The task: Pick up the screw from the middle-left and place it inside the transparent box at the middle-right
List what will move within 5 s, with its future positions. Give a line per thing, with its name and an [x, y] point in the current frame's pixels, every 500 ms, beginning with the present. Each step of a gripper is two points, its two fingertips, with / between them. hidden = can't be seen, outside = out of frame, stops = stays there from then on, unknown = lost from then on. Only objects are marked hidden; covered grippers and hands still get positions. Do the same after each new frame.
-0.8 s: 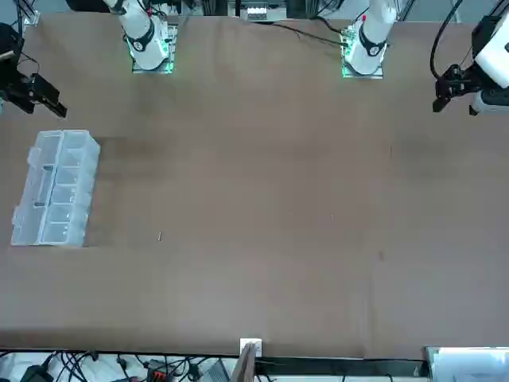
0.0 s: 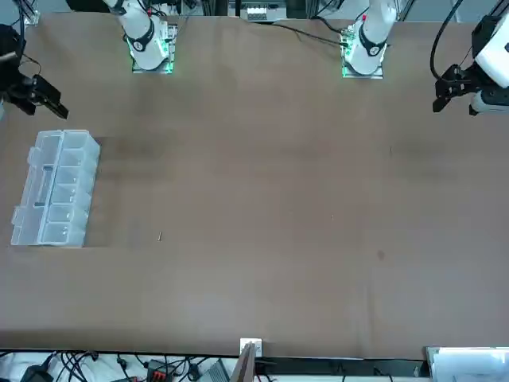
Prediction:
left gripper: [66, 118]/[33, 114] [103, 167]/[85, 161] [141, 216]/[137, 208] [152, 228]/[148, 220] [162, 240]/[160, 232] [165, 239]/[163, 232] [166, 240]/[165, 232] [167, 240]/[165, 233] [165, 240]/[165, 234] stops

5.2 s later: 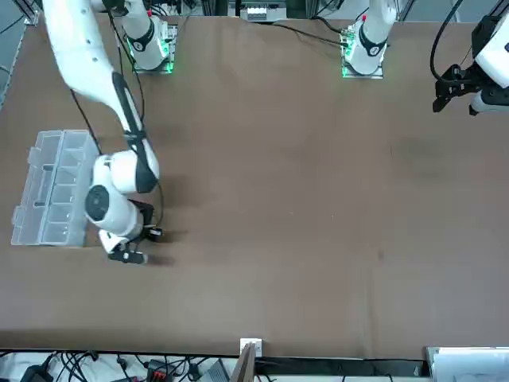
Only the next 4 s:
left gripper: [161, 238]/[161, 234] [98, 223]/[97, 220] [65, 208]/[64, 205] [59, 202]/[58, 198] [62, 200]/[59, 195] [65, 198]/[61, 192] [55, 194]/[41, 192] [33, 189]/[2, 195] [42, 160]/[7, 163]

